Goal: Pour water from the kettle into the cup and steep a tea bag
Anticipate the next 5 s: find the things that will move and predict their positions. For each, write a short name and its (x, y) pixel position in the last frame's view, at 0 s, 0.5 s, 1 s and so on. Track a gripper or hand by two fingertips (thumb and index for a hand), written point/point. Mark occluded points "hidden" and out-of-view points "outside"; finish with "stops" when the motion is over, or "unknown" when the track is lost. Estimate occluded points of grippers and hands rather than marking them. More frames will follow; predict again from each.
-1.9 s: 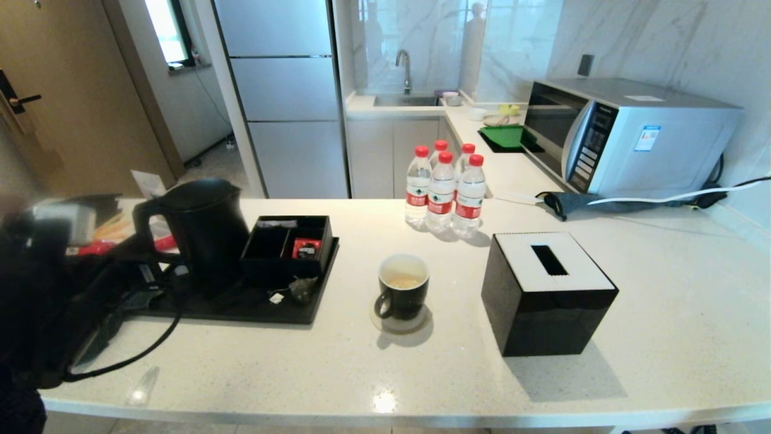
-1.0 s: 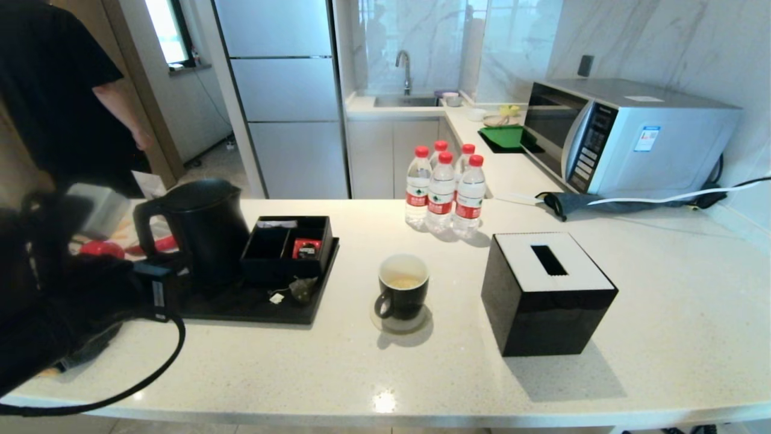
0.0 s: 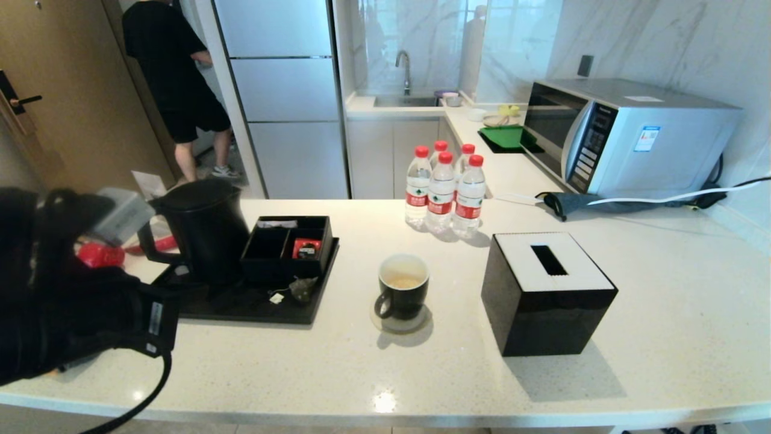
hand on the left: outside outside outside outside outside outside outside (153, 92)/(146, 93) (153, 96)/(149, 99) (103, 113)/(100, 118) outside
hand on the right: outside outside outside outside outside outside outside outside (211, 100)/(216, 104) (174, 108)/(179, 111) (134, 134)/(142, 138)
robot's left gripper: (203, 281)/(205, 281) (194, 287)/(196, 288) (183, 311)/(185, 312) (187, 323)/(189, 323) (211, 298)/(226, 300) (222, 291)/(267, 289) (247, 293)/(298, 289) (264, 293)/(315, 287) (262, 289)/(313, 284) stops

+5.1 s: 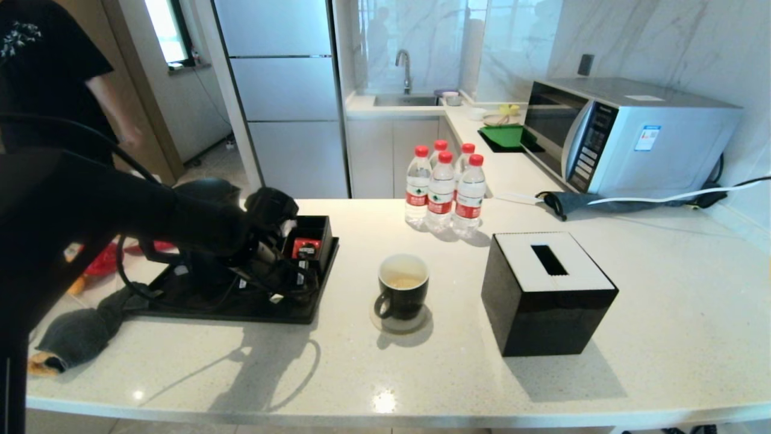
tea bag with string and tag: (301, 289) (301, 289) (301, 289) (301, 289) (301, 290) (301, 293) (299, 296) (294, 283) (288, 259) (281, 233) (274, 208)
robot's left gripper: (262, 286)/(313, 282) (260, 287)/(311, 283) (260, 288)/(311, 284) (260, 289)/(311, 285) (261, 290)/(312, 286) (277, 292)/(295, 290) (283, 292)/(285, 292) (278, 284)/(280, 284) (276, 261)/(278, 261) (271, 234)/(274, 234) (265, 208)/(268, 208)

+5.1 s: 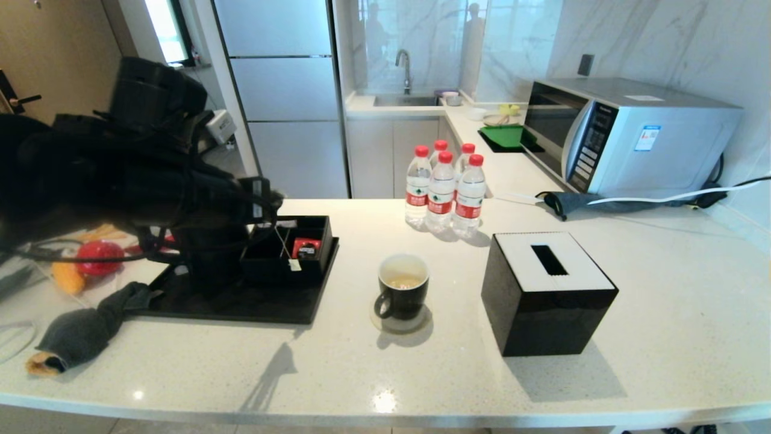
tea bag with string and tag: (272, 201) (266, 192) (261, 190) (261, 190) (260, 190) (260, 190) (264, 188) (269, 181) (278, 170) (288, 158) (307, 150)
robot's left gripper: (264, 205)/(266, 205) (258, 197)/(261, 197) (254, 195)/(257, 194) (254, 195)/(256, 195) (252, 195)/(255, 194) (253, 196)/(256, 195) (258, 194)/(261, 193) (261, 186)/(263, 185) (275, 167)/(277, 167) (285, 158)/(287, 158) (307, 157)/(309, 157)
robot's right gripper: outside outside outside outside outside outside (661, 186)/(661, 185) (456, 173)/(457, 172) (368, 219)/(380, 209) (329, 242)/(362, 212) (304, 249)/(347, 213)

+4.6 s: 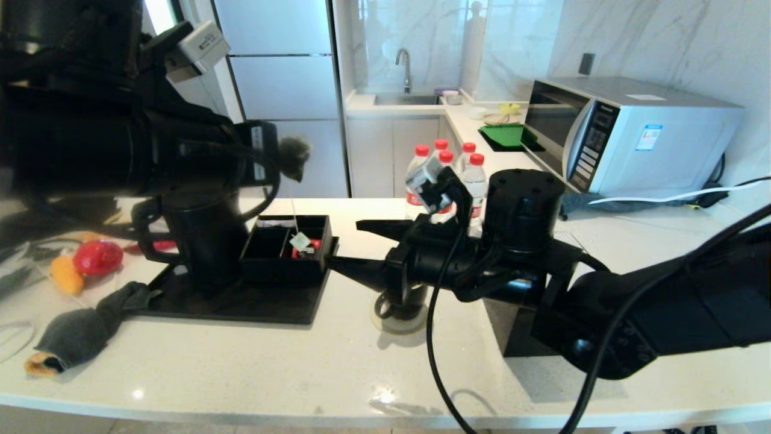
tea bag with string and tag: (290, 156) (311, 149) (325, 146) (328, 149) (331, 155) (331, 169) (327, 181) (321, 185) (315, 190) (322, 208) (360, 281)
robot's left gripper: (288, 157)/(290, 157) (311, 158)/(314, 158) (325, 146)/(327, 146) (327, 151)/(329, 151) (328, 156)/(331, 155) (329, 171)/(331, 171) (316, 188)/(319, 188) (310, 195)/(313, 194) (309, 197)/(311, 196) (308, 196)/(312, 195) (282, 216)/(327, 207)
robot's right gripper: (324, 247)/(359, 214) (302, 247)/(345, 211) (297, 249)/(342, 212) (300, 248)/(339, 217) (325, 228)/(328, 226) (328, 225)/(330, 224) (332, 218)/(333, 217) (332, 208)/(333, 207) (341, 194)/(342, 193) stops

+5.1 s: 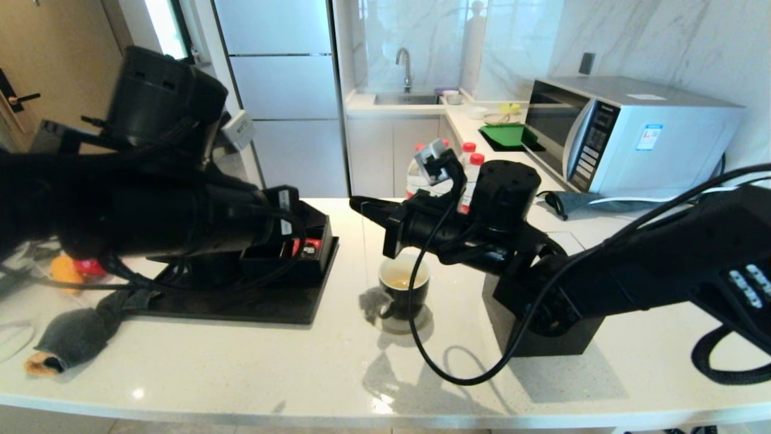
tea bag with string and tag: (372, 304) (380, 288) (388, 272) (395, 261) (396, 260) (398, 259) (399, 261) (399, 264) (400, 268) (409, 262) (404, 259)
robot's left gripper: (273, 221)/(322, 211) (233, 243)/(295, 228) (242, 240)/(276, 232) (245, 251)/(247, 250) (209, 303)/(211, 303) (164, 319)/(166, 319) (119, 359)/(121, 359) (143, 371)/(145, 370) (112, 412)/(114, 412) outside outside
robot's right gripper: (353, 191)/(354, 190) (380, 175)/(381, 174) (384, 169)/(385, 168) (386, 161)/(387, 161) (387, 159)/(388, 159) (393, 160)/(394, 160) (393, 164)/(394, 163) (391, 170)/(392, 170) (395, 172)/(396, 171) (403, 169)/(404, 168) (401, 166)/(402, 166)

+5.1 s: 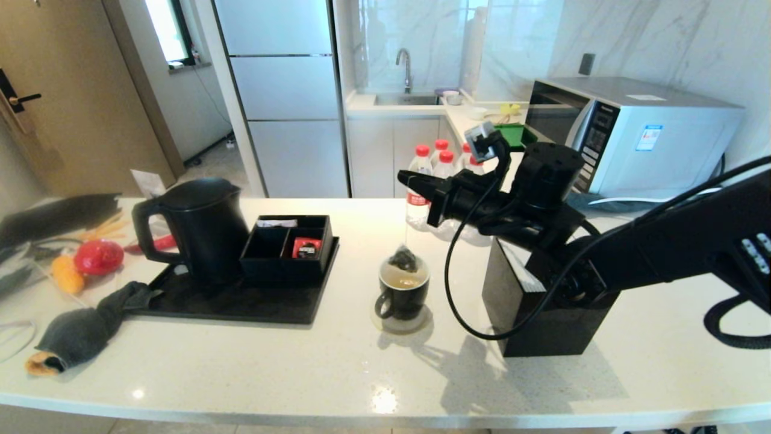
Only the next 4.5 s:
tea bag with string and tag: (404, 259) (404, 262) (408, 262) (404, 264) (409, 266) (407, 273) (405, 280) (405, 282) (405, 283) hidden
robot's right gripper: (402, 166)/(403, 165) (402, 164)/(403, 164) (402, 165)/(403, 164) (401, 168)/(402, 168) (401, 175)/(402, 174) (401, 182)/(402, 181) (399, 204)/(400, 204) (409, 215)/(410, 214) (404, 223)/(405, 222) (392, 247)/(393, 246)

